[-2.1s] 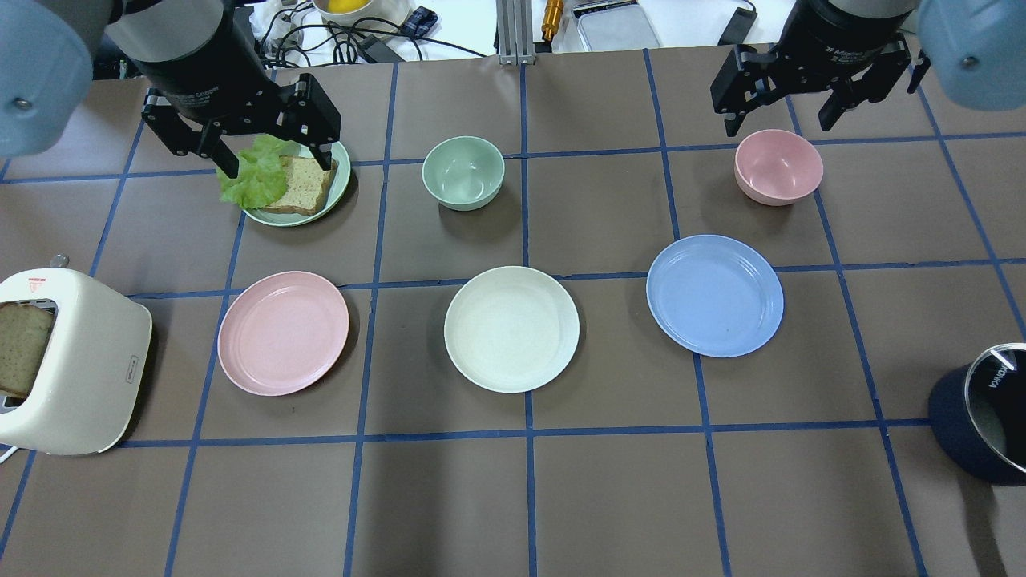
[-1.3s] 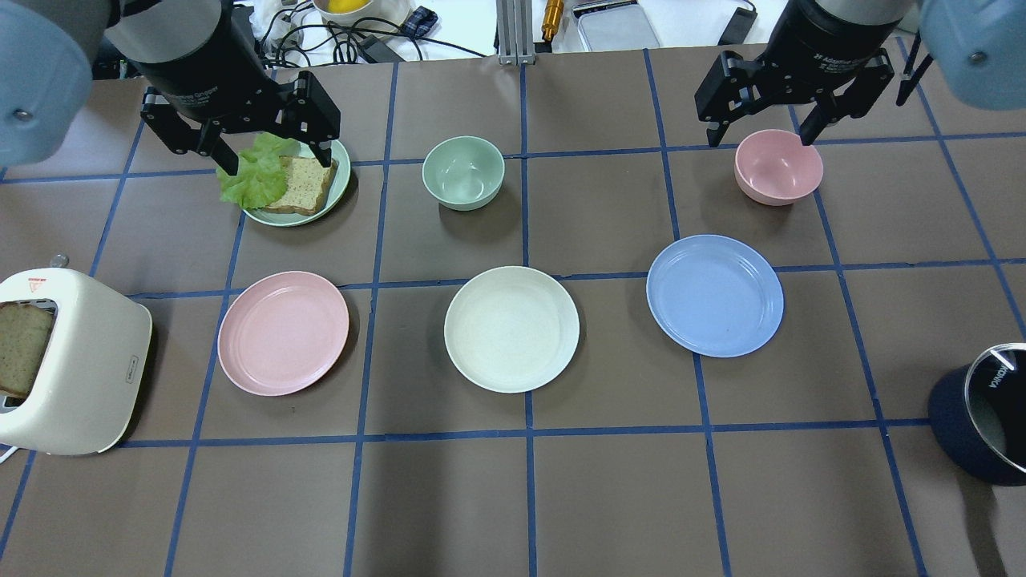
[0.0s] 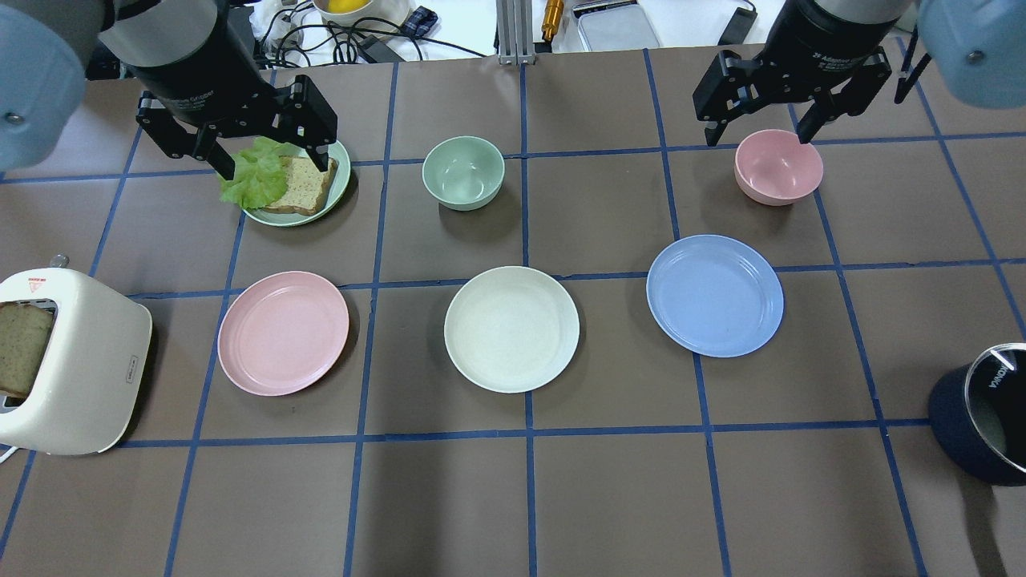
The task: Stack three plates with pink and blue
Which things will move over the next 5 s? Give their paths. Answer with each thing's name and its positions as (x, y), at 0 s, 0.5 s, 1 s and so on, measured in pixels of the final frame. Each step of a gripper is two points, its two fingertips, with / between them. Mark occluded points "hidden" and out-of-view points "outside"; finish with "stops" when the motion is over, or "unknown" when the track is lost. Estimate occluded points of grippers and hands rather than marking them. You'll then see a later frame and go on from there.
pink plate: (284, 333) (284, 333) (284, 333) (284, 333) (284, 333) (283, 333) (284, 329) (319, 321) (384, 319) (466, 319) (497, 327)
robot's left gripper: (235, 179)/(321, 171) (254, 230)/(333, 223) (281, 283)/(348, 280) (308, 318)/(368, 318) (323, 319)/(376, 321) (336, 331)/(356, 333) (349, 328)/(352, 329) (373, 310)/(376, 310) (452, 289)/(455, 289) (529, 284)/(532, 283) (563, 298)/(566, 297)
robot's right gripper: (711, 140)/(795, 138) (709, 138)/(793, 136) (716, 140)/(799, 138) (748, 162)/(826, 156) (761, 185)/(834, 179) (768, 218)/(834, 210) (772, 246)/(832, 241) (767, 255)/(818, 251) (761, 276)/(805, 272) (756, 285)/(794, 282) (755, 282)/(790, 280)

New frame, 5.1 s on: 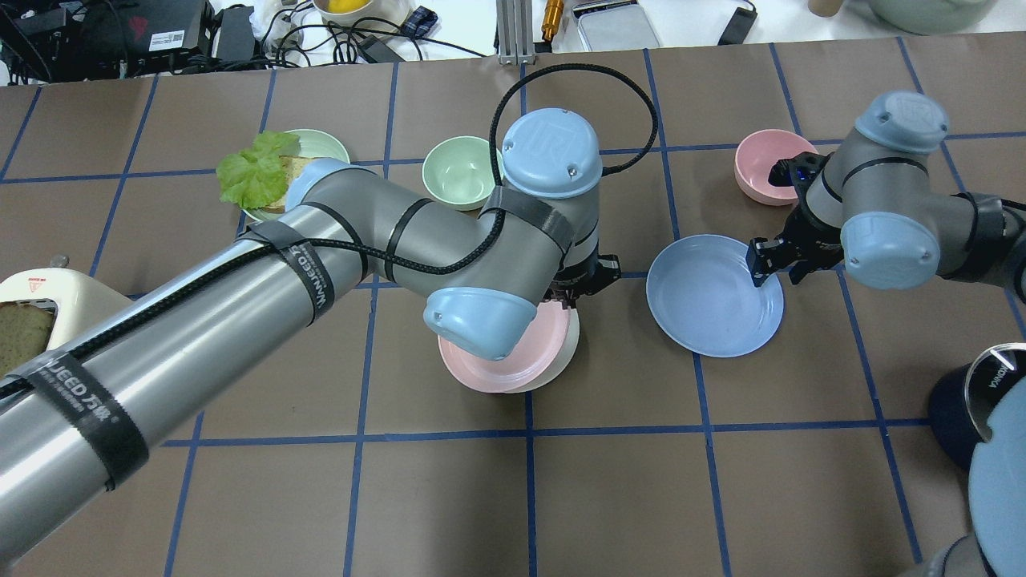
blue plate: (715, 295) (715, 295) (714, 293) (713, 289) (713, 288) (710, 285) (709, 266) (676, 250) (622, 241) (576, 252) (542, 271)
robot's left gripper: (565, 300)/(568, 300) (563, 307)/(567, 307) (533, 276)/(585, 266) (448, 225)/(517, 210) (330, 209)/(408, 199) (285, 212)/(369, 205) (251, 204)/(338, 197) stops
robot's right gripper: (757, 282)/(791, 280) (759, 284)/(789, 283) (763, 286)/(783, 285) (773, 283)/(775, 283) (773, 282)/(776, 282) (771, 278)/(773, 278) (773, 254)/(776, 254) (751, 228)/(753, 228) (683, 235)/(686, 235) (637, 253)/(639, 254) (610, 275)/(612, 275)

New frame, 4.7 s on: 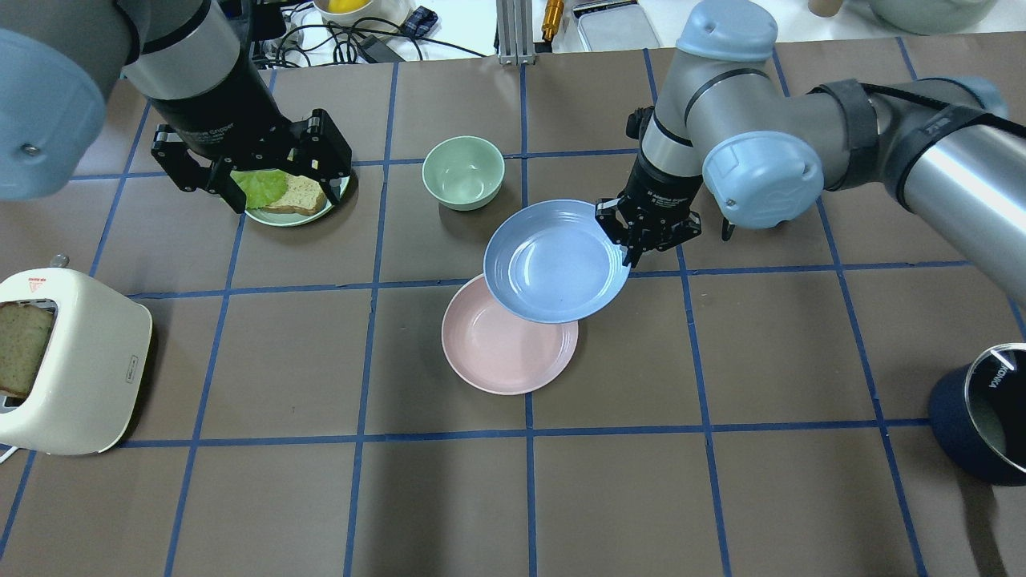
blue plate: (556, 261) (533, 277) (518, 285) (509, 294) (510, 300) (509, 305) (508, 310) (507, 312) (507, 315) stops
robot's right gripper: (627, 262)/(630, 262) (600, 282)/(602, 283) (583, 292)/(585, 293) (574, 301)/(577, 301) (574, 309)/(577, 309) (574, 311)/(577, 312) (572, 318)/(574, 319) (570, 323)/(573, 324) (571, 323)/(574, 323) (572, 323)/(576, 324) (559, 310)/(595, 318)

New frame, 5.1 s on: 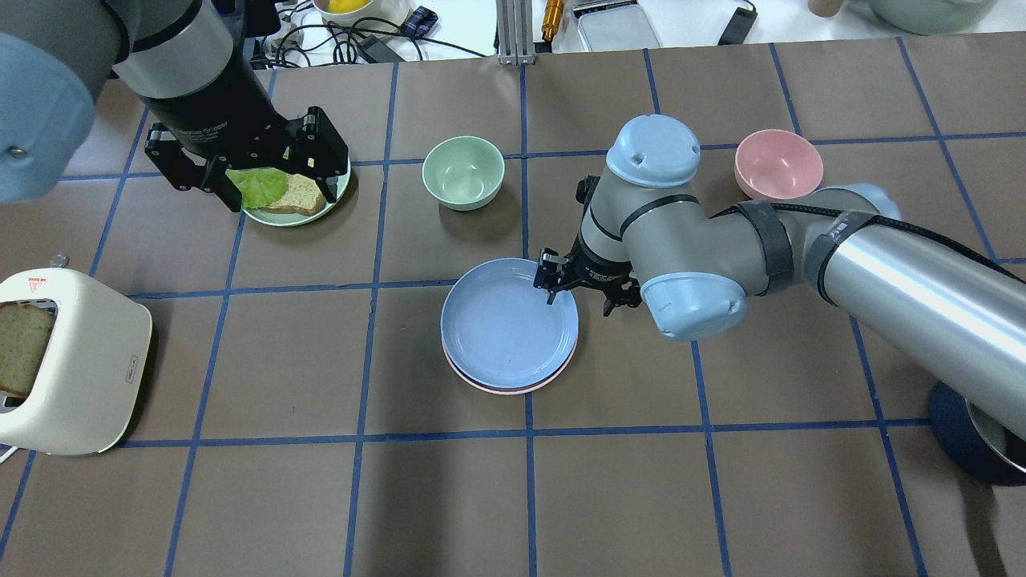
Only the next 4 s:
robot's right gripper: (554, 300)/(601, 311) (549, 265)/(610, 274) (563, 262)/(629, 264) (581, 264)/(650, 259) (601, 256)/(674, 248) (643, 223)/(724, 215) (680, 209)/(765, 202) (699, 209)/(786, 201) (708, 207)/(796, 199)

